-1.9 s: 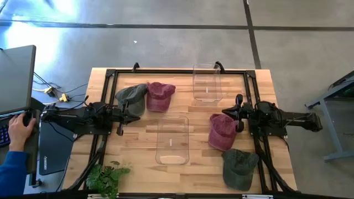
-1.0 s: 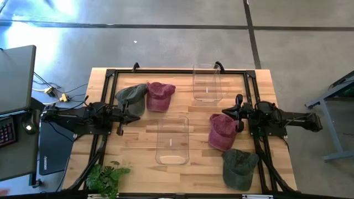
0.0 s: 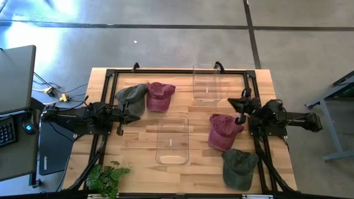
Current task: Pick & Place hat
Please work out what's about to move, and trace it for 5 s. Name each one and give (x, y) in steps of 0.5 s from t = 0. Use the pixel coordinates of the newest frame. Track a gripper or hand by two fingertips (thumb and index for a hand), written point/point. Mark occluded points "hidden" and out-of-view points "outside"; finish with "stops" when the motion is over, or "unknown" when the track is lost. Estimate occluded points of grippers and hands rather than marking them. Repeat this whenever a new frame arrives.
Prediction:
maroon baseball cap: (224, 132) (224, 132) (224, 132) (223, 132) (218, 134) (213, 128) (211, 110) (205, 128) stops
robot's right gripper: (228, 99)/(228, 99) (225, 94)/(225, 94) (230, 118)/(233, 115) (230, 124)/(237, 120) (226, 126)/(228, 125) (220, 115)/(220, 115) (213, 117)/(213, 117) (215, 140)/(215, 139) (216, 152)/(214, 144) (215, 148)/(212, 143) (210, 146)/(210, 145)

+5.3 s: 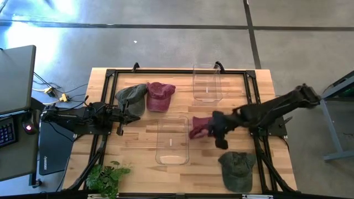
maroon baseball cap: (204, 127) (202, 101) (204, 82) (205, 82) (205, 77) (205, 74) stops
hand on the right: outside outside outside (236, 196)/(237, 187) (238, 193)/(237, 178) (237, 192)/(236, 175) (234, 194)/(232, 180) (231, 196)/(230, 184) outside outside outside
robot's right gripper: (208, 135)/(208, 134) (210, 93)/(210, 92) (211, 73)/(211, 72) (207, 73)/(207, 72) (208, 63)/(208, 61) (211, 63)/(212, 56) (201, 73)/(202, 70) (204, 62)/(204, 61) (193, 98)/(193, 98) (214, 148)/(214, 148) (225, 153)/(228, 148)

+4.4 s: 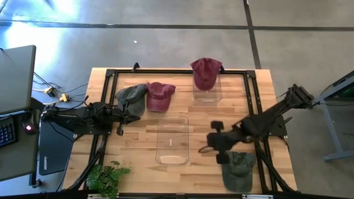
gray-green baseball cap: (132, 100) (132, 100) (132, 100) (132, 100) (132, 100) (132, 100) (133, 102) (138, 104) (144, 106) (150, 107) (153, 109)
robot's left gripper: (140, 119)/(140, 119) (140, 120)/(140, 120) (141, 109)/(141, 109) (131, 92)/(132, 92) (123, 88)/(129, 91) (123, 94)/(129, 96) (127, 96)/(127, 96) (129, 89)/(129, 89) (128, 95)/(128, 95) (143, 104)/(143, 104) (150, 108)/(150, 108)
robot's right gripper: (208, 146)/(208, 146) (227, 153)/(230, 149) (221, 158)/(224, 151) (218, 156)/(220, 150) (213, 157)/(214, 151) (202, 176)/(202, 169) (200, 176)/(199, 170) (198, 172)/(198, 166) (178, 153)/(179, 143) (168, 123)/(172, 112) (162, 116)/(164, 106)

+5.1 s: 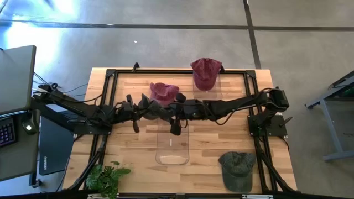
gray-green baseball cap: (153, 109) (158, 116) (165, 122) (172, 125) (170, 130) (170, 129) stops
robot's left gripper: (151, 108)/(151, 108) (154, 114)/(154, 115) (148, 135)/(148, 139) (152, 149)/(152, 151) (157, 146)/(157, 148) (157, 147)/(157, 149) (157, 148)/(157, 150) (157, 148)/(157, 150) (156, 138)/(157, 140) (157, 135)/(157, 137) (164, 110)/(163, 120)
robot's right gripper: (161, 118)/(162, 110) (161, 124)/(161, 123) (175, 123)/(175, 123) (172, 124)/(172, 124) (175, 134)/(175, 134) (169, 120)/(169, 120) (173, 116)/(171, 115) (172, 121)/(172, 113) (183, 132)/(183, 132) (183, 119)/(183, 119) (183, 123)/(183, 123)

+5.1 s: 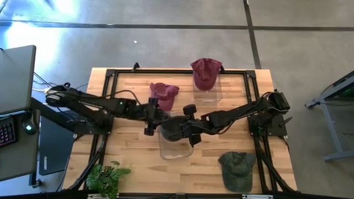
maroon baseball cap: (163, 97) (163, 97) (163, 97) (163, 97) (163, 97) (163, 97) (163, 97) (163, 97) (164, 97) (162, 94) (157, 86)
gray-green baseball cap: (173, 127) (172, 125) (172, 123) (170, 122) (169, 121) (169, 121) (169, 121) (168, 121) stops
robot's left gripper: (165, 113)/(163, 123) (163, 126)/(163, 127) (162, 124)/(161, 125) (153, 116)/(154, 121) (139, 103)/(141, 107) (138, 93)/(141, 96) (148, 83)/(151, 85) (153, 83)/(158, 86) (156, 86)/(157, 88) (156, 85)/(156, 85) (152, 74)/(152, 74)
robot's right gripper: (183, 123)/(183, 123) (183, 120)/(183, 120) (182, 112)/(182, 112) (182, 126)/(182, 124) (181, 114)/(181, 114) (202, 143)/(202, 143) (205, 143)/(205, 143) (197, 144)/(197, 144) (197, 143)/(197, 143) (197, 143)/(197, 143) (196, 136)/(196, 136)

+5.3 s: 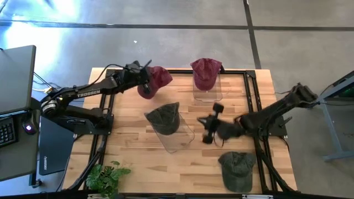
maroon baseball cap: (154, 82) (161, 81) (160, 82) (162, 82) (166, 82) (170, 84) (174, 94) (174, 94) stops
robot's left gripper: (153, 74)/(153, 74) (159, 72)/(159, 72) (162, 74)/(162, 74) (161, 74)/(161, 74) (150, 71)/(152, 78) (153, 82)/(155, 86) (156, 78)/(158, 82) (169, 79)/(169, 88) (173, 85)/(172, 92) (172, 92)/(172, 92) (172, 91)/(172, 91)
robot's right gripper: (197, 118)/(197, 118) (185, 87)/(186, 80) (173, 77)/(174, 69) (172, 79)/(172, 79) (175, 71)/(175, 70) (174, 78)/(173, 77) (177, 88)/(176, 87) (175, 87)/(175, 86) (177, 85)/(176, 84) (184, 90)/(183, 86) (185, 100)/(183, 95)

